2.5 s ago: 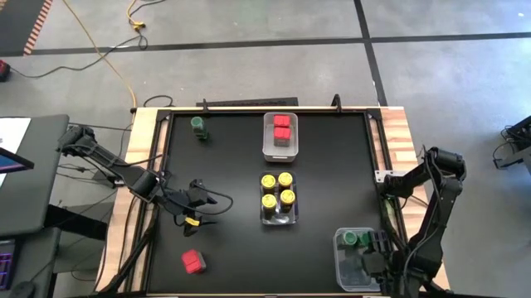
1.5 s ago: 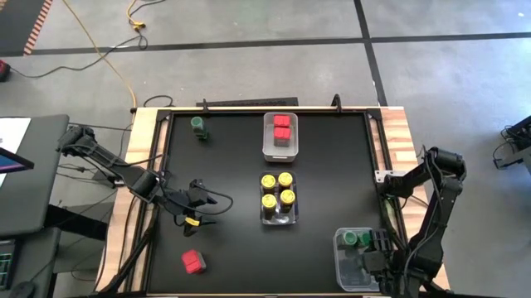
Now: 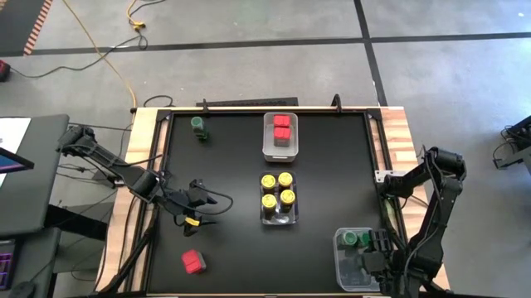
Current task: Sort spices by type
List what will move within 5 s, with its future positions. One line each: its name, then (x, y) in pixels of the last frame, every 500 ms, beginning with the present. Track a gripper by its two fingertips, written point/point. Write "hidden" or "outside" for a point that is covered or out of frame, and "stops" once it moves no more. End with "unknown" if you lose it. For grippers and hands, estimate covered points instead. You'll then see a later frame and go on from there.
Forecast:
robot's right gripper: (368, 268)/(365, 251) (367, 268)/(365, 251) (366, 267)/(363, 250) (363, 268)/(360, 251) (360, 267)/(358, 250) (351, 265)/(349, 243) (327, 255)/(330, 231) (315, 247)/(321, 224) (332, 242)/(338, 223) (344, 243)/(349, 224) (350, 243)/(354, 224)

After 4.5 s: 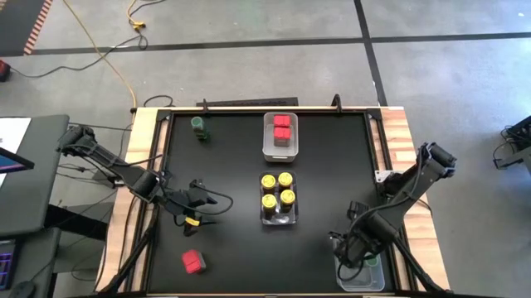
robot's left gripper: (217, 205)/(216, 223) (217, 205)/(216, 223) (217, 205)/(216, 223) (217, 205)/(216, 223) (218, 202)/(217, 220) (224, 181)/(227, 197) (222, 160)/(229, 173) (219, 161)/(229, 168) (230, 182)/(242, 190) (228, 195)/(242, 206) (226, 224)/(222, 243)
robot's right gripper: (344, 243)/(349, 224) (350, 243)/(354, 224) (355, 239)/(359, 220) (355, 241)/(360, 222) (322, 218)/(337, 207) (293, 191)/(309, 185) (327, 159)/(344, 151) (340, 144)/(355, 137) (338, 158)/(351, 151) (337, 163)/(349, 154) (339, 166)/(350, 155)

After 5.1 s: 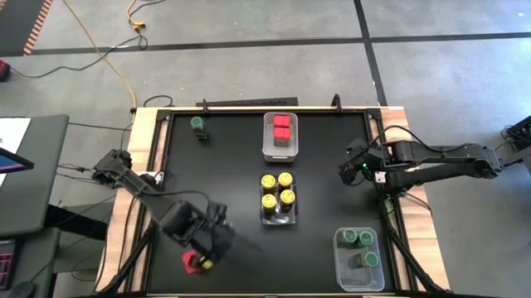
red-lidded spice tin: (194, 262) hidden (194, 262) (194, 262) (195, 262) hidden (245, 166) (251, 162) (262, 156) (274, 149) (279, 147)
robot's left gripper: (224, 230)/(217, 250) (209, 253)/(197, 270) (197, 259)/(180, 271) (199, 258)/(184, 268) (198, 257)/(184, 265) (203, 242)/(195, 252) (225, 178)/(229, 189) (253, 138)/(257, 149) (275, 130)/(276, 141) (276, 136)/(275, 147) (277, 140)/(276, 151)
robot's right gripper: (338, 166)/(350, 156) (337, 164)/(350, 158) (333, 161)/(346, 158) (333, 163)/(346, 159) (333, 163)/(346, 159) (333, 163)/(346, 159) (339, 164)/(351, 156) (336, 155)/(347, 147) (328, 151)/(340, 145) stops

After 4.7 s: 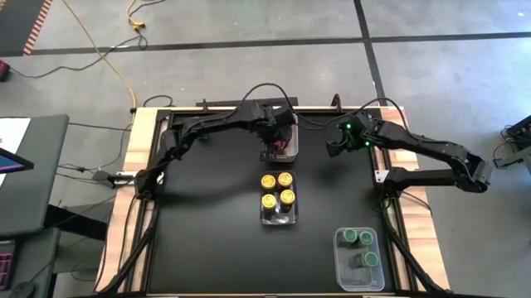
robot's left gripper: (275, 139)/(274, 149) (278, 142)/(277, 153) (281, 140)/(280, 152) (283, 139)/(283, 151) (279, 131)/(279, 143) (262, 138)/(265, 150) (252, 158)/(257, 171) (228, 176)/(229, 189) (211, 169)/(213, 181) (203, 147)/(209, 158) (201, 135)/(211, 150)
robot's right gripper: (326, 148)/(339, 144) (326, 148)/(339, 144) (326, 148)/(339, 144) (326, 148)/(339, 144) (326, 148)/(339, 144) (326, 152)/(338, 147) (326, 158)/(337, 151) (326, 161)/(336, 153) (324, 159)/(335, 152) (322, 156)/(333, 151) (323, 151)/(335, 149)

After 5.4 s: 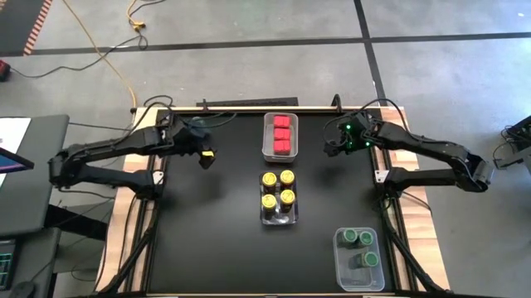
green-capped spice jar: (199, 128) (199, 128) (199, 128) (199, 128) (199, 128) (199, 128) (199, 128) (200, 128) (205, 131) (212, 144) hidden
robot's left gripper: (205, 135)/(216, 150) (209, 99)/(220, 114) (210, 107)/(214, 123) (203, 115)/(204, 130) (202, 120)/(199, 135) (202, 120)/(200, 134) (202, 123)/(201, 135) (201, 124)/(200, 132) (202, 123)/(204, 131) (210, 146)/(214, 155) (221, 190)/(226, 199)
robot's right gripper: (323, 150)/(335, 149) (323, 151)/(335, 148) (324, 151)/(336, 148) (324, 151)/(336, 148) (324, 150)/(337, 147) (324, 149)/(337, 146) (324, 149)/(337, 146) (324, 149)/(337, 147) (325, 147)/(338, 145) (334, 154)/(347, 150) (351, 157)/(363, 152)

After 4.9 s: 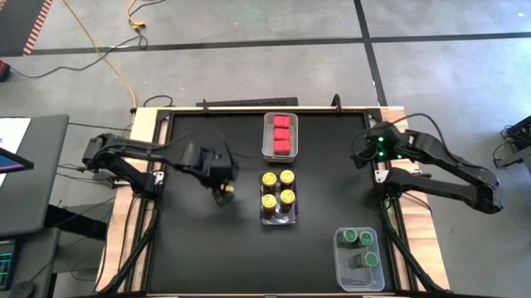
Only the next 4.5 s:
green-capped spice jar: hidden (248, 236) (254, 244) (257, 249) stops
robot's left gripper: (219, 182)/(224, 191) (231, 213)/(237, 222) (251, 230)/(256, 240) (249, 241)/(256, 253) (251, 242)/(259, 257) (258, 242)/(266, 256) (258, 237)/(268, 254) (261, 228)/(270, 246) (251, 217)/(253, 239) (257, 209)/(253, 231)
robot's right gripper: (350, 157)/(362, 153) (352, 157)/(364, 152) (354, 160)/(366, 155) (355, 161)/(367, 156) (355, 161)/(367, 156) (355, 161)/(367, 156) (355, 161)/(367, 156) (355, 161)/(367, 156) (347, 157)/(357, 152) (330, 161)/(329, 150)

